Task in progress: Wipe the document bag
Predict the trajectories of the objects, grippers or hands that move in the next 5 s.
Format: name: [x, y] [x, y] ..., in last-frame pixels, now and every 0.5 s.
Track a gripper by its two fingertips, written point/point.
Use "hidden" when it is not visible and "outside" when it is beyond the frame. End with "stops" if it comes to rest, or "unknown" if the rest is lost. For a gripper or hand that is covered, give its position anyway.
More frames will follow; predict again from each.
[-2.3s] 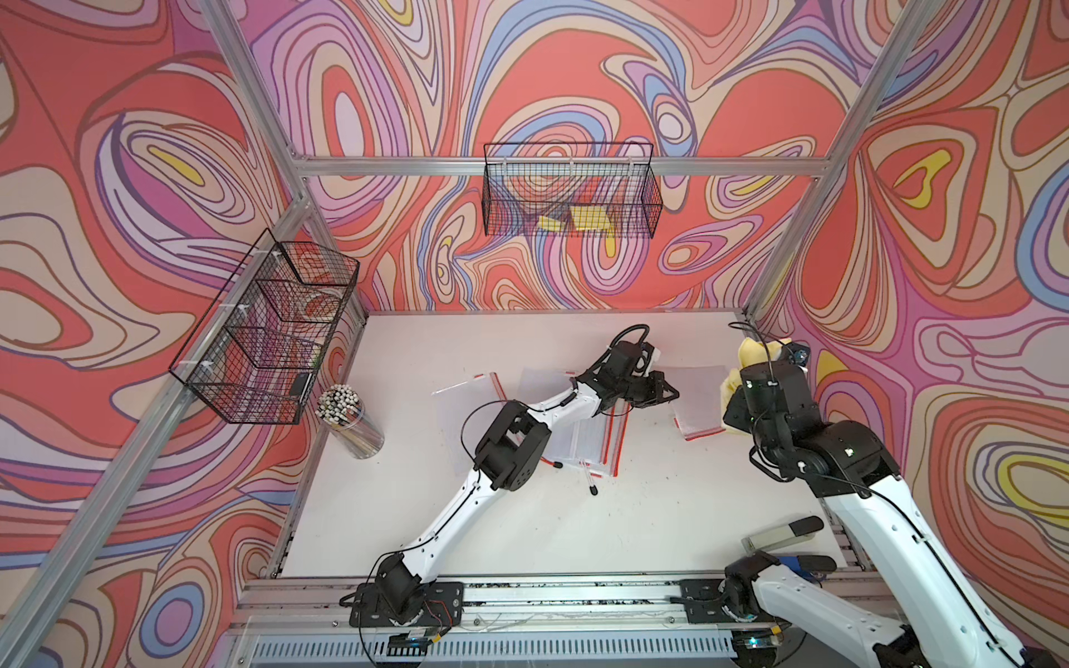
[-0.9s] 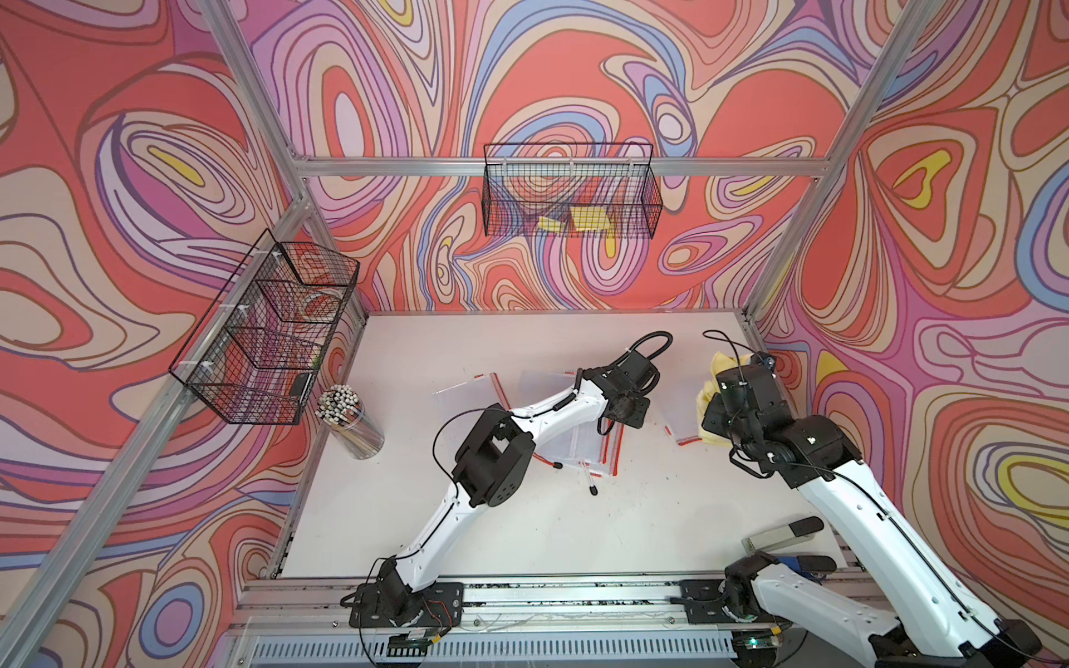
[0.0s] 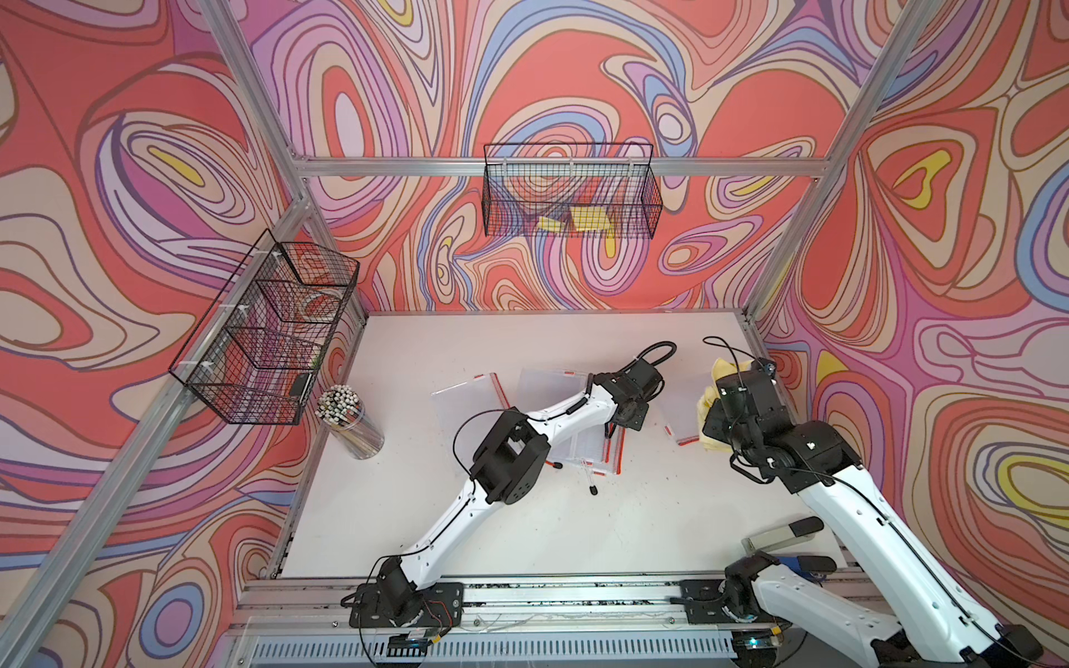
yellow cloth: [717, 404] [715, 404] [699, 406] [654, 419] [619, 434] [600, 435] [578, 431] [578, 427] [593, 422] [608, 417] [553, 433]
clear document bag with red zipper: [588, 436] [598, 426] [594, 434] [595, 453] [594, 453] [591, 453] stops
robot's left gripper: [628, 416]/[629, 416] [638, 396]/[638, 396] [573, 395]/[573, 395] [531, 456]/[544, 456] [541, 483]/[560, 482] [555, 489]/[558, 489] [554, 489]/[555, 489] [547, 486]/[548, 486] stops
robot's right gripper: [725, 414]/[726, 414] [723, 413]/[725, 414] [712, 414]/[713, 415] [645, 424]/[646, 425] [619, 443]/[619, 443] [615, 442]/[616, 442] [563, 450]/[563, 450] [616, 418]/[616, 418] [552, 450]/[553, 450] [613, 420]/[614, 420] [553, 441]/[554, 441]

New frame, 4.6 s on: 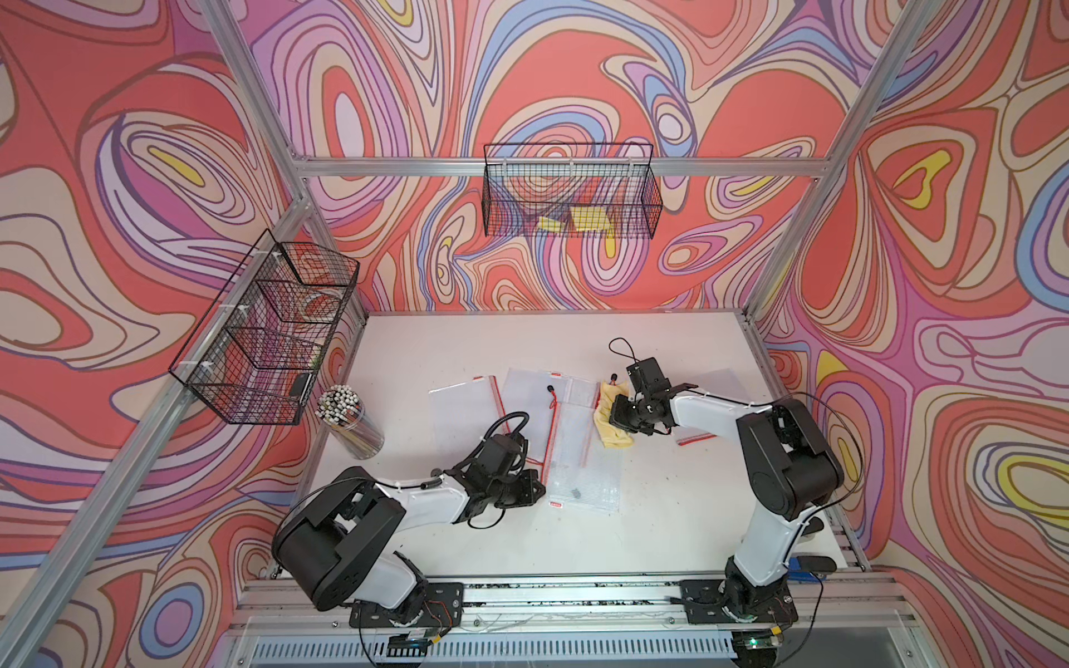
yellow cloth: [611, 416] [568, 427] [614, 416] [560, 459] [573, 463] [581, 472] [595, 476] [591, 478] [597, 477] [589, 482] [581, 494]
robot's right gripper: [611, 422]/[612, 422] [559, 439]/[560, 439] [627, 411]/[628, 411] [562, 468]/[563, 469] [633, 458]/[633, 459] [564, 487]/[564, 487] [638, 481]/[640, 481] [582, 475]/[583, 475] [609, 466]/[610, 466] [566, 482]/[567, 482] [577, 493]/[579, 493]

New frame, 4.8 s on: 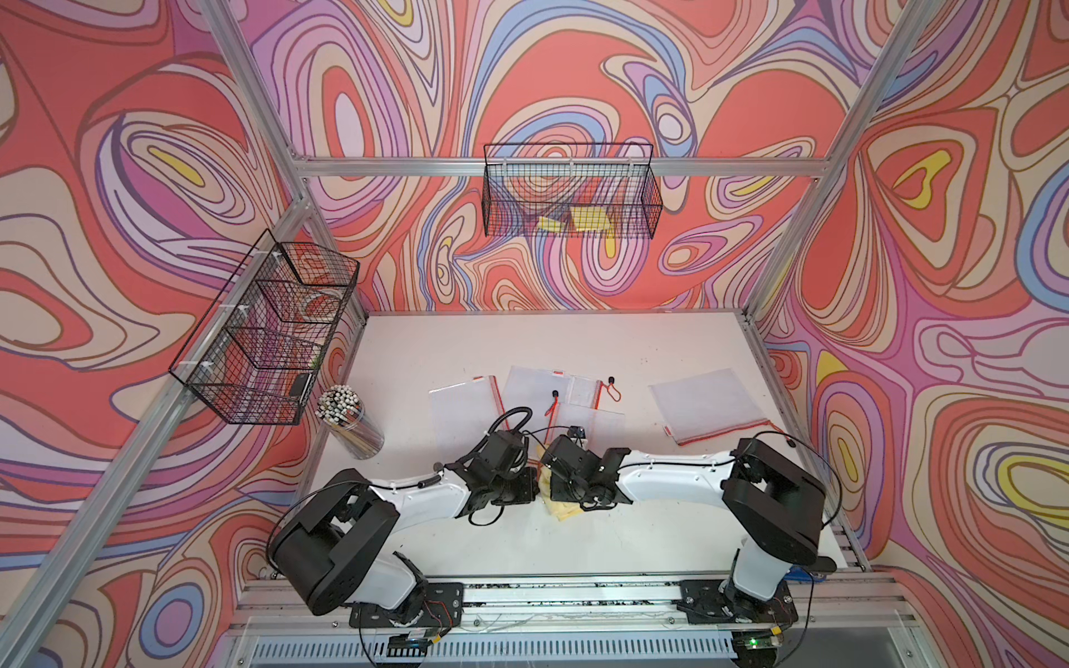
yellow cloth: [560, 491] [624, 500] [632, 495] [633, 486] [639, 473] [610, 452] [580, 443] [571, 442] stops
clear document bag with red zipper: [576, 456] [570, 451] [530, 429] [507, 421] [546, 461] [557, 473] [550, 467] [543, 464] stops
robot's left gripper: [537, 489]/[538, 488] [535, 486]/[536, 486] [487, 429]/[488, 429] [527, 440]/[528, 441] [584, 500]/[590, 504] [530, 464]/[573, 476] [498, 476]/[536, 474] [495, 474]/[530, 470] [496, 470]/[526, 467] [509, 465]/[530, 463] [509, 464]/[522, 463]
robot's right gripper: [562, 487]/[563, 487] [628, 496]/[630, 496] [634, 491]/[635, 491] [638, 476]/[639, 476] [662, 470]/[664, 470] [612, 433]/[613, 434] [584, 453]/[585, 453] [571, 449]/[572, 449] stops

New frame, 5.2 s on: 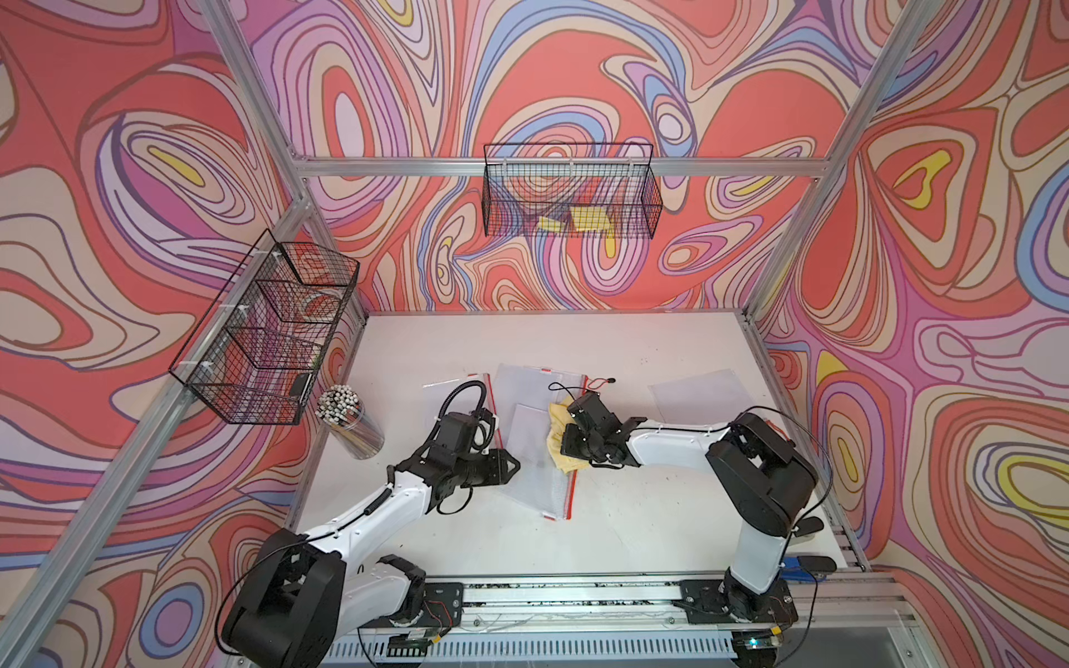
yellow cloth: [565, 438] [562, 436] [560, 440] [558, 451] [533, 457] [578, 458] [562, 463] [556, 449] [581, 431] [565, 433] [590, 418]
clear document bag with red zipper: [538, 461] [536, 461] [535, 464] [538, 471] [536, 464] [551, 473] [568, 483] [575, 480] stops
clear document bag with red zipper: [538, 412] [537, 412] [537, 413] [540, 414] [533, 411] [546, 415] [562, 417] [566, 414] stops
robot's left gripper: [508, 467]/[519, 466] [509, 475]/[513, 474] [502, 479]/[503, 479] [502, 496]/[502, 496] [508, 495]/[508, 494] [515, 491]/[515, 491] [533, 497]/[534, 497] stops
robot's right gripper: [567, 447]/[567, 447] [563, 446]/[564, 447] [563, 447]/[564, 447] [560, 455]/[561, 455] [522, 467]/[523, 467] [581, 461]/[582, 461] [572, 449]/[573, 449] [548, 469]/[548, 469] [599, 423]/[601, 423] [544, 453]/[545, 453] [599, 420]/[600, 420]

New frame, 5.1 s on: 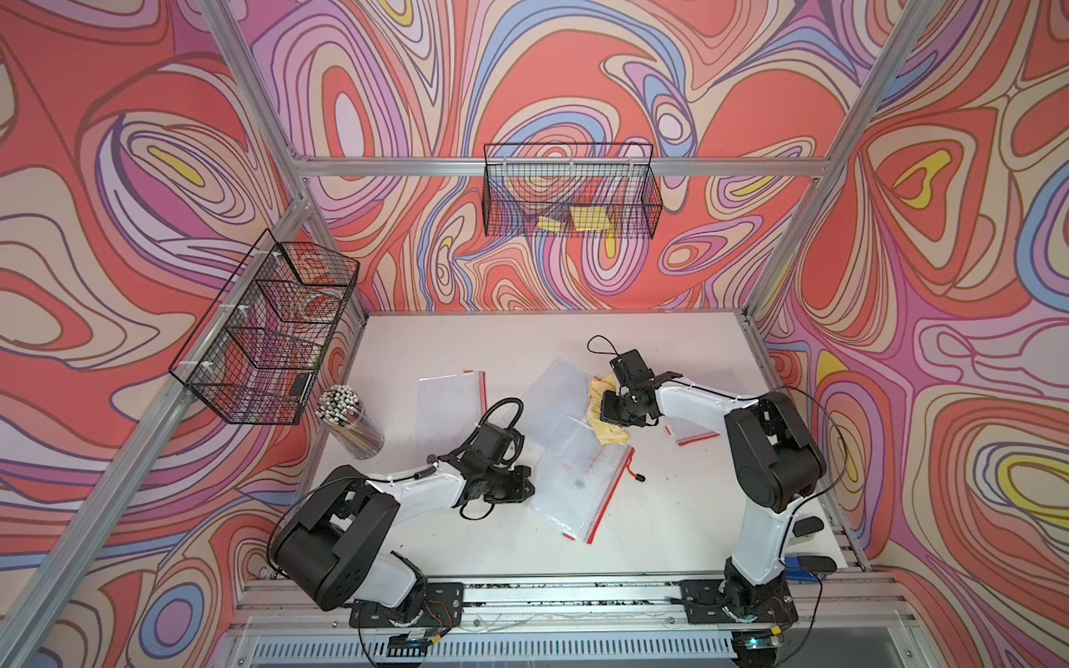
yellow cloth: [605, 411] [581, 438] [618, 431] [615, 438] [613, 445] [601, 455] [575, 468] [563, 482] [558, 491] [568, 482] [576, 478]
robot's right gripper: [606, 417]/[606, 417] [544, 475]/[545, 475] [620, 439]/[621, 439] [557, 464]/[558, 464] [596, 456]/[597, 456] [574, 467]/[575, 467] [566, 468]/[582, 466] [554, 471]/[576, 467] [557, 485]/[558, 485] [620, 456]/[620, 456] [550, 485]/[550, 485]

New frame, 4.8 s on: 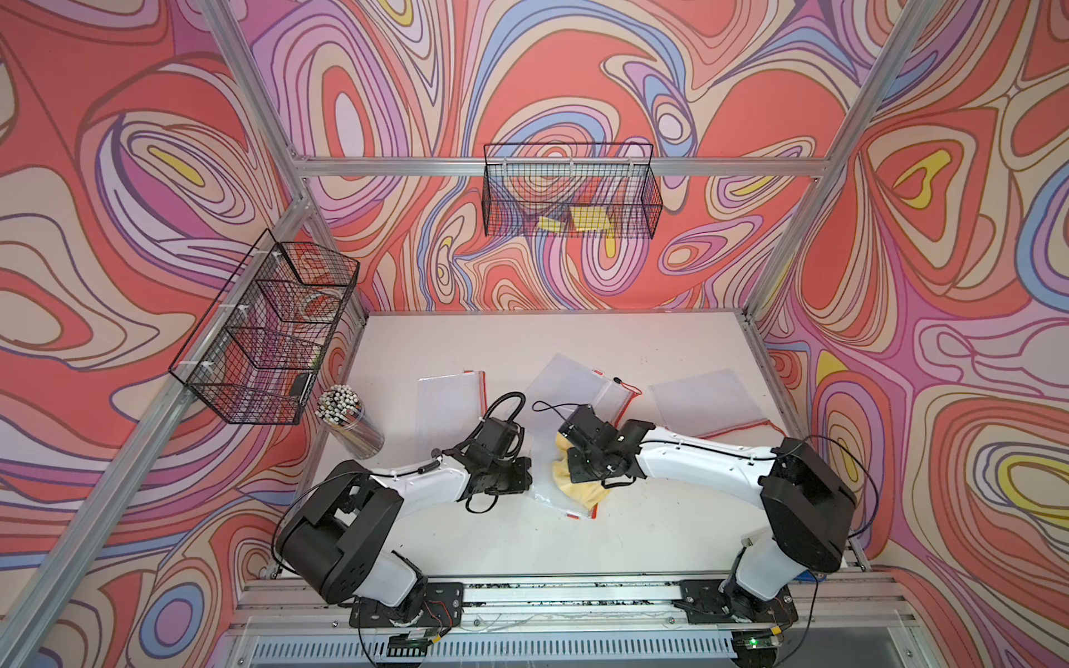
yellow cloth: [576, 474] [575, 484] [634, 443] [698, 417] [740, 412] [721, 412] [701, 414] [707, 414] [712, 416] [712, 417] [694, 412]
clear document bag with red zipper: [570, 463] [570, 463] [576, 436] [636, 413] [698, 403] [702, 399] [695, 400] stops
robot's left gripper: [530, 481]/[531, 481] [530, 481]/[531, 481] [537, 447]/[538, 447] [637, 404]/[637, 404] [708, 412]/[708, 412] [646, 406]/[652, 406] [619, 374]/[650, 387] [598, 417]/[619, 432] [605, 417]/[620, 429] [615, 423]/[616, 424] [631, 418]/[632, 419]
robot's right gripper: [581, 467]/[581, 467] [583, 484]/[584, 484] [643, 444]/[643, 445] [705, 416]/[705, 416] [763, 422]/[763, 423] [744, 420]/[745, 420] [710, 415]/[711, 415] [724, 418]/[724, 419] [728, 421]/[728, 421] [727, 422]/[727, 423] [721, 429]/[722, 429]

